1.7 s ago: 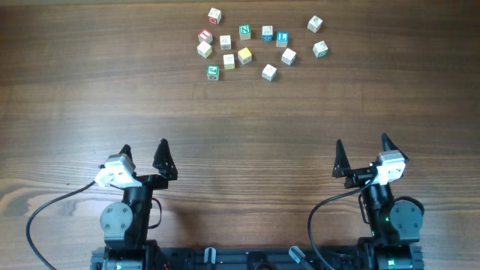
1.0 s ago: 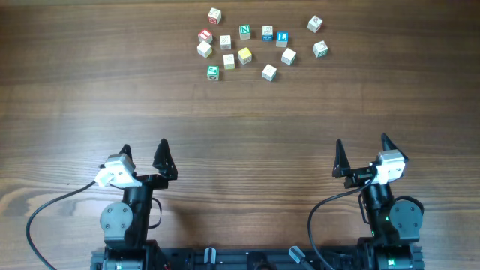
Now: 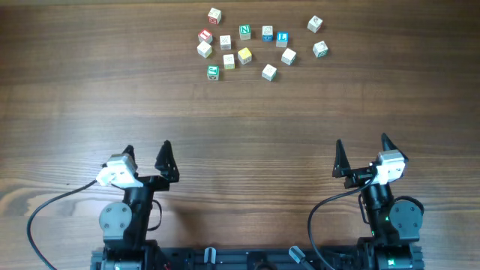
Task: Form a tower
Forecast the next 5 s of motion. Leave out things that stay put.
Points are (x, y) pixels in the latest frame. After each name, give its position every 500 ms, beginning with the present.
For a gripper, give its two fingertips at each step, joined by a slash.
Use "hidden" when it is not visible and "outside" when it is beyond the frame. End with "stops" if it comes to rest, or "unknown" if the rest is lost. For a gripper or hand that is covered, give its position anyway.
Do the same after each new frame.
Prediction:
green letter block: (213, 73) (213, 73) (213, 73) (213, 73) hidden hidden hidden hidden hidden hidden (262, 120)
robot's left gripper: (132, 146)/(167, 142) (126, 109)/(166, 108) (158, 56)/(201, 63) (172, 42)/(210, 44) (195, 70)/(227, 72) (208, 67)/(219, 68) (216, 68)/(223, 69) (233, 79)/(241, 80) (258, 114)/(266, 114) (247, 116)/(280, 113) (253, 51)/(283, 65)

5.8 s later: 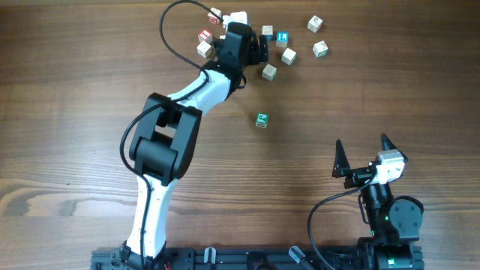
robot's left gripper: (233, 42)/(265, 40) (240, 49)/(271, 44) (239, 47)/(266, 43) (231, 54)/(256, 49) (237, 44)/(245, 43) (228, 45)/(240, 46) (243, 86)/(253, 88) (257, 103)/(266, 106) (263, 105)/(271, 107) (258, 110)/(269, 111) (253, 110)/(273, 113)

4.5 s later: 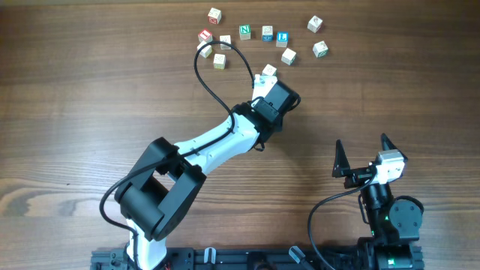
robot's left gripper: (258, 110)/(269, 111) (253, 110)/(273, 113) (247, 108)/(281, 113) (250, 80)/(287, 85) (209, 40)/(250, 38) outside (205, 49)/(237, 50) (215, 63)/(227, 63) (220, 36)/(228, 37) (261, 97)/(268, 99) (270, 99)/(278, 101)

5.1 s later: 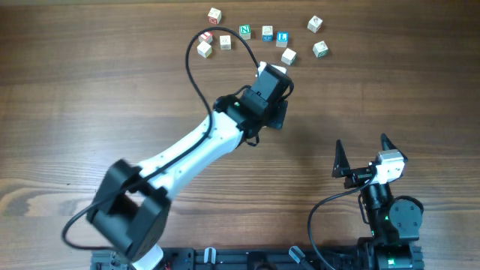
robot's left gripper: (269, 104)/(276, 106) (264, 109)/(272, 109) (261, 92)/(269, 93) (259, 111)/(267, 112) (257, 112)/(266, 115) (256, 112)/(269, 116) (246, 91)/(282, 100) (190, 72)/(232, 71) (183, 98)/(223, 101) (187, 102)/(226, 106) (187, 102)/(226, 106)
robot's right gripper: (339, 141)/(380, 135) (339, 141)/(380, 135) (339, 141)/(380, 135) (339, 141)/(380, 135) (339, 141)/(380, 135) (339, 141)/(380, 135) (339, 141)/(380, 135) (335, 145)/(377, 130) (294, 222)/(307, 177) (303, 144)/(302, 106) (300, 123)/(294, 106)

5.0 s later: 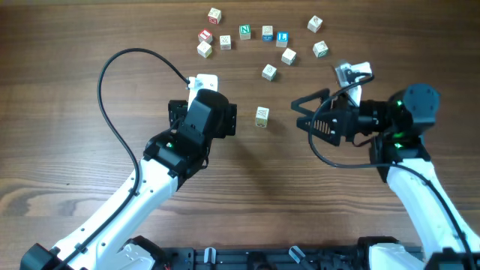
robot's left gripper: (187, 102)/(226, 106) (187, 102)/(226, 106) (186, 94)/(227, 96) (127, 111)/(163, 94) stops
robot's right gripper: (300, 123)/(294, 106) (300, 58)/(299, 55) (318, 17)/(352, 21) (289, 29)/(322, 27) (254, 85)/(278, 61) (230, 101)/(253, 75) (236, 105)/(260, 78) (245, 120)/(262, 91) (249, 130)/(263, 104) (256, 131)/(265, 113) (260, 125)/(264, 117)

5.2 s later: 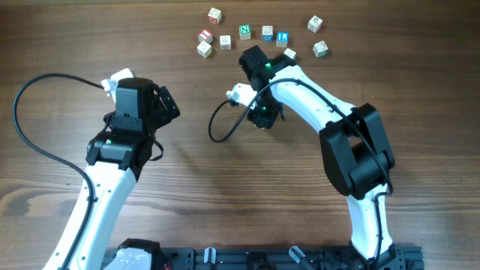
robot's right gripper: (260, 125)/(263, 118) (259, 124)/(264, 118) (260, 116)/(268, 113) (253, 117)/(271, 113) (249, 116)/(274, 110) (258, 116)/(269, 114) (246, 117)/(279, 112) (241, 108)/(270, 126) (251, 101)/(270, 128) (252, 99)/(269, 127) (253, 101)/(267, 124)

